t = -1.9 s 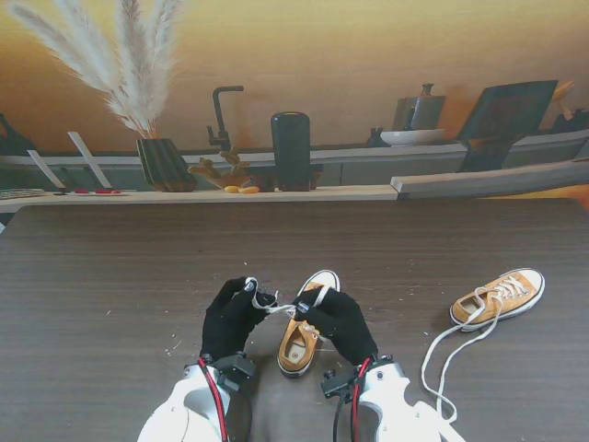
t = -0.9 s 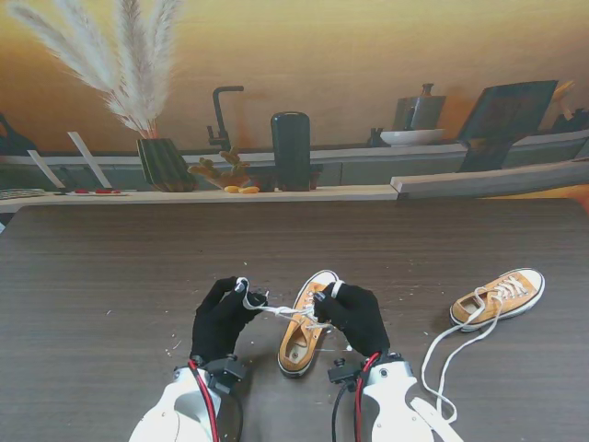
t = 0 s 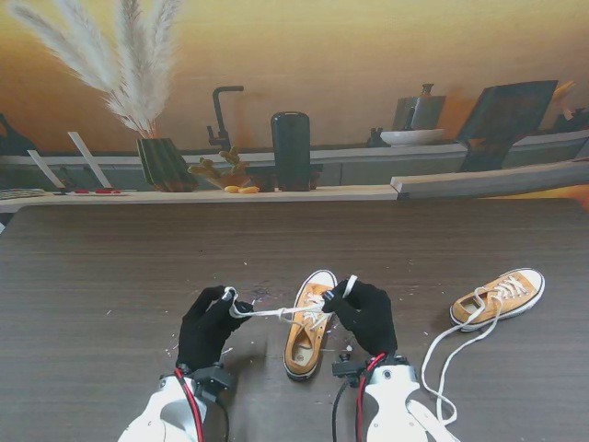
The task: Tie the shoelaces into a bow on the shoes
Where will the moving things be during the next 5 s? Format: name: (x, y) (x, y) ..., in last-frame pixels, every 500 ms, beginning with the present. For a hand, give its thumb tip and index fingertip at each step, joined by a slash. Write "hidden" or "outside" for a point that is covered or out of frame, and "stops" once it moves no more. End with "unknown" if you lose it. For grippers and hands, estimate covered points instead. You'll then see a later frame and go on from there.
white shoelace: (298, 310) (301, 311) (306, 314) (306, 320) (305, 324) (303, 319) (302, 318) (302, 320) (302, 324) (306, 329) (306, 331)
left robot hand: (229, 294)/(225, 289) (226, 300)/(223, 296) (216, 308)/(213, 303) (199, 314)/(195, 310) (183, 317)/(178, 314) (170, 305)/(165, 301) (169, 299)/(165, 293) (181, 306)/(174, 287) (183, 308)/(177, 303) (206, 319)/(201, 314) (223, 329)/(218, 321)
right robot hand: (326, 295)/(325, 301) (340, 294)/(339, 300) (362, 298)/(362, 307) (371, 308)/(372, 317) (380, 315)/(382, 324) (389, 314)/(392, 322) (391, 316)/(393, 320) (384, 320)/(386, 306) (386, 330)/(395, 323) (380, 331)/(402, 328) (359, 339)/(369, 325)

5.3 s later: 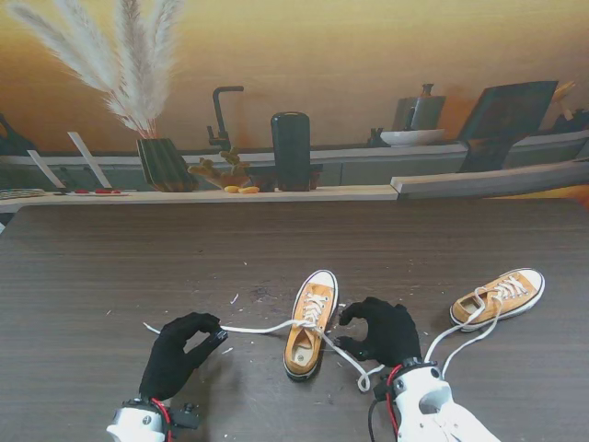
left robot hand: (225, 333)/(220, 327) (227, 341)/(221, 332) (227, 343)/(222, 334) (227, 343)/(222, 334) (228, 344)/(222, 334) (230, 344)/(224, 334) (236, 341)/(230, 333) (242, 340)/(236, 327) (259, 343)/(255, 313) (273, 343)/(270, 307) (278, 337)/(277, 310)
right robot hand: (337, 342)/(341, 321) (324, 342)/(329, 325) (321, 340)/(324, 329) (322, 328)/(326, 321) (320, 319)/(326, 314) (319, 315)/(326, 310) (323, 312)/(328, 308) (327, 313)/(329, 308) (337, 312)/(332, 311) (341, 312)/(334, 313) (342, 313)/(334, 315)

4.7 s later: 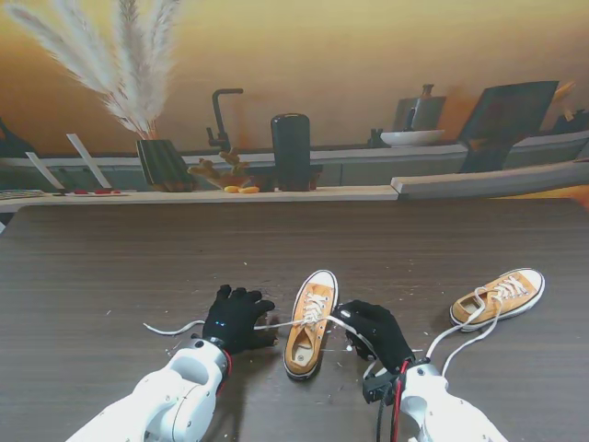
left robot hand: (277, 341)/(274, 306) (279, 334)/(279, 313) (282, 330)/(281, 318) (281, 325)/(279, 316) (280, 317)/(276, 309) (278, 310)/(275, 299) (277, 305)/(281, 284) (298, 330)/(314, 296) (325, 340)/(325, 308) (321, 326)/(319, 308) (318, 316)/(314, 309)
right robot hand: (341, 312)/(334, 313) (343, 314)/(333, 316) (343, 316)/(333, 319) (342, 316)/(332, 321) (341, 317)/(331, 322) (341, 316)/(331, 320) (341, 313)/(333, 316) (336, 301)/(329, 303) (324, 306)/(320, 302) (323, 318)/(322, 320) (323, 327)/(323, 331)

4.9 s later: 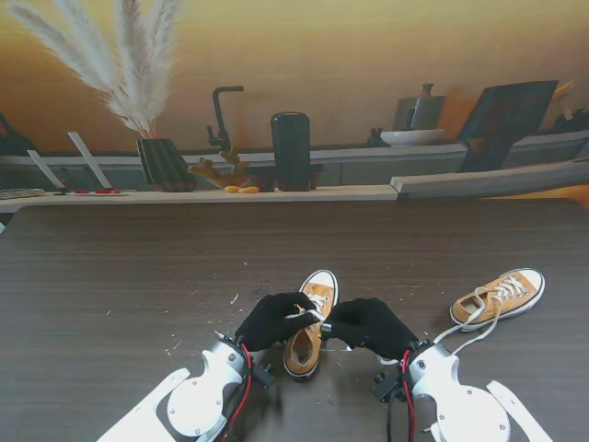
white shoelace: (315, 320) (314, 318) (313, 316) (311, 316) (308, 316) (307, 317) (307, 317) (306, 316) (305, 316) (300, 318) (298, 319)
left robot hand: (318, 316)/(315, 308) (316, 317)/(311, 309) (313, 318)/(308, 310) (311, 322)/(306, 314) (308, 326)/(304, 318) (307, 332)/(307, 323) (308, 335)/(310, 326) (305, 332)/(306, 320) (291, 324)/(290, 305) (260, 300)/(250, 286) (241, 300)/(225, 291)
right robot hand: (323, 328)/(324, 333) (323, 325)/(321, 322) (324, 323)/(318, 310) (319, 316)/(315, 303) (312, 308)/(312, 296) (307, 301)/(310, 291) (306, 298)/(311, 289) (305, 295)/(310, 287) (299, 294)/(305, 288) (301, 296)/(307, 291) (304, 300)/(309, 294)

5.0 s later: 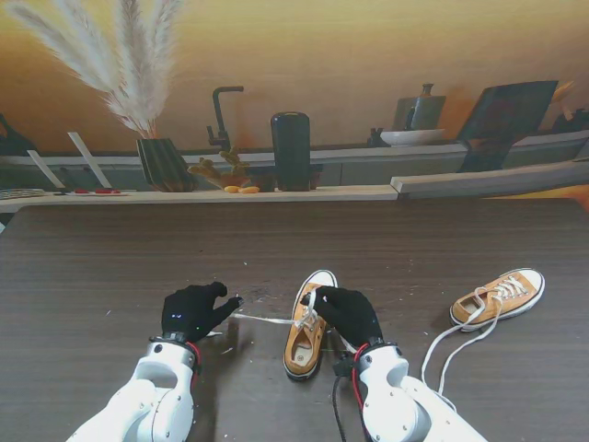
left robot hand: (241, 300)/(225, 291) (233, 337)/(221, 329) (254, 358)/(250, 348) (266, 350)/(270, 348) (269, 328)/(281, 329) (271, 320)/(286, 314) (275, 319)/(288, 301) (282, 321)/(291, 293) (289, 323)/(296, 293) (292, 322)/(299, 295) (293, 329)/(301, 296)
right robot hand: (304, 300)/(309, 294) (305, 302)/(310, 296) (307, 301)/(312, 295) (307, 300)/(312, 294) (307, 300)/(311, 294) (305, 301)/(309, 295) (302, 304)/(306, 296) (297, 309)/(301, 299) (290, 317)/(297, 302) (286, 320)/(295, 303) (289, 328)/(297, 304)

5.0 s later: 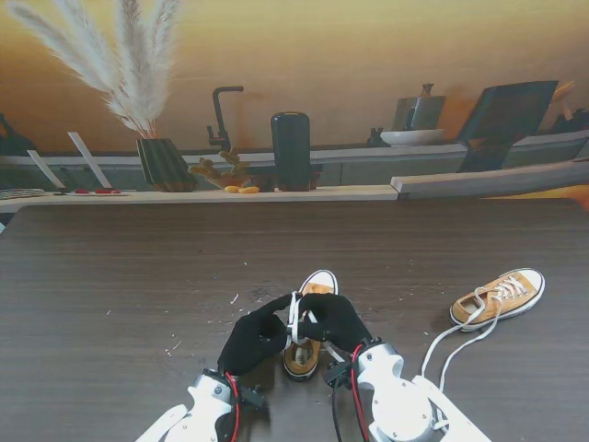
left robot hand: (293, 329)/(301, 296) (293, 329)/(301, 296) (293, 325)/(299, 297) (293, 324)/(297, 299) (289, 325)/(294, 299) (288, 327)/(295, 300) (288, 331)/(294, 301) (289, 337)/(292, 305) (288, 334)/(289, 307) (289, 330)/(285, 309) (290, 329)/(284, 312)
right robot hand: (289, 328)/(297, 304) (289, 329)/(297, 304) (288, 326)/(295, 305) (289, 325)/(296, 303) (285, 324)/(292, 304) (284, 327)/(292, 305) (284, 332)/(290, 306) stops

